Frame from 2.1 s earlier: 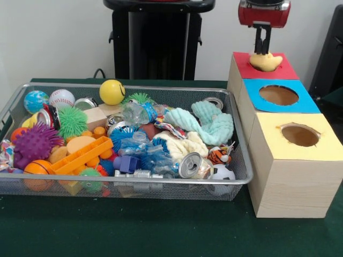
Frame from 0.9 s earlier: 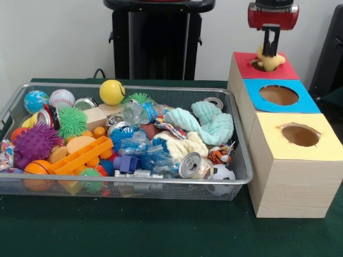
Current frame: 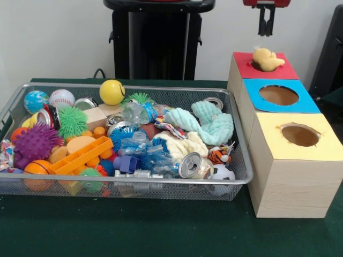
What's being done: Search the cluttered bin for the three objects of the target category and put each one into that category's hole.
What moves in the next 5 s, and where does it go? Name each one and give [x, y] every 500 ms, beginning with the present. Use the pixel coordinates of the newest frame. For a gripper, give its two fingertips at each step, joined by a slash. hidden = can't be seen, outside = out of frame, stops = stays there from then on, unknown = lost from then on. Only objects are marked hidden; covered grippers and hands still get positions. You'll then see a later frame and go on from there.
gripper: [263, 34]/[263, 34] [256, 40]/[256, 40] [262, 39]/[262, 39] [260, 44]/[260, 44] [254, 55]/[254, 55] [256, 55]/[256, 55] [264, 49]/[264, 49] [268, 47]/[268, 47] [261, 52]/[261, 52] [254, 60]/[254, 60] [254, 60]/[254, 60]

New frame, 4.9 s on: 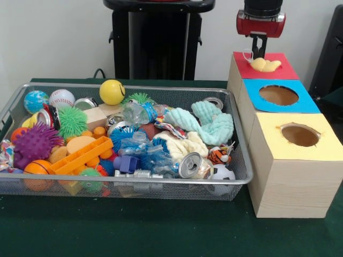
gripper: [254, 60]/[254, 60] [255, 60]/[255, 60] [259, 60]/[259, 60] [264, 60]/[264, 60] [264, 60]/[264, 60] [270, 58]/[270, 58] [275, 57]/[275, 57] [274, 60]/[274, 60] [256, 73]/[256, 73] [255, 75]/[255, 75] [267, 65]/[267, 65]

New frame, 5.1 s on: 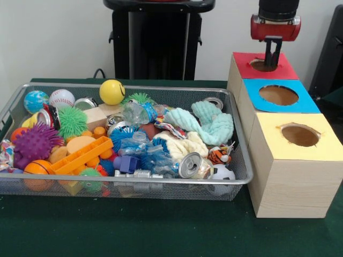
gripper: [267, 65]/[267, 65] [264, 48]/[264, 48] [207, 49]/[207, 49] [164, 65]/[164, 65] [175, 73]/[172, 73] [194, 76]/[176, 78] [198, 87]/[179, 90] [205, 93]/[184, 96] [212, 100]/[192, 103] [215, 106]/[197, 110] [208, 110]/[191, 114]

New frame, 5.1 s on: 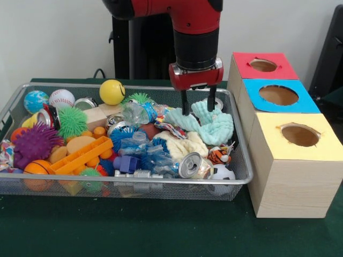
gripper: [206, 111]/[188, 115] [204, 114]/[186, 117] [213, 113]/[196, 117] [227, 122]/[209, 125] [237, 121]/[216, 124] [234, 125]/[212, 127] [223, 132]/[203, 134] [222, 138]/[203, 140] [228, 143]/[210, 145] [228, 148]/[210, 150] [228, 149]/[210, 151]

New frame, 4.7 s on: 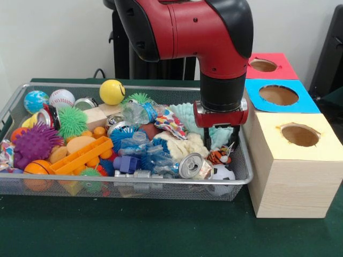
mint green cloth: [206, 125] [207, 125] [207, 126] [210, 127] [214, 129] [214, 127] [212, 117] [212, 123] [212, 132] [206, 133] [193, 125]
tiger plush toy: [219, 157] [219, 157] [219, 157] [219, 158] [217, 160] [217, 158] [219, 149] [219, 161] [218, 163] [218, 163] [223, 161]
cream cloth: [181, 143] [181, 143] [181, 143] [181, 143] [182, 143] [182, 142] [182, 140] [182, 142] [182, 142] [182, 142] [188, 145]
gripper: [228, 148]/[210, 150] [228, 150]/[209, 152] [228, 151]/[209, 152] [224, 153]/[216, 153] [220, 163]/[220, 163] [221, 160]/[221, 160] [226, 141]/[226, 141] [230, 131]/[230, 131] [227, 130]/[227, 130] [201, 132]/[201, 132] [171, 116]/[171, 116]

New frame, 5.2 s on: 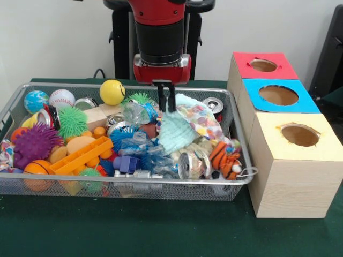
tiger plush toy: [226, 160] [228, 160] [228, 159] [228, 159] [228, 159] [228, 159] [228, 159] [228, 159] [229, 160] [230, 163] [231, 168]
gripper: [165, 111]/[165, 111] [165, 106]/[165, 106] [173, 105]/[153, 105] [179, 104]/[160, 104] [194, 96]/[173, 96] [207, 111]/[185, 111] [218, 127]/[197, 128] [231, 134]/[210, 136] [237, 142]/[216, 144] [239, 160]/[217, 162] [229, 170]/[228, 170]

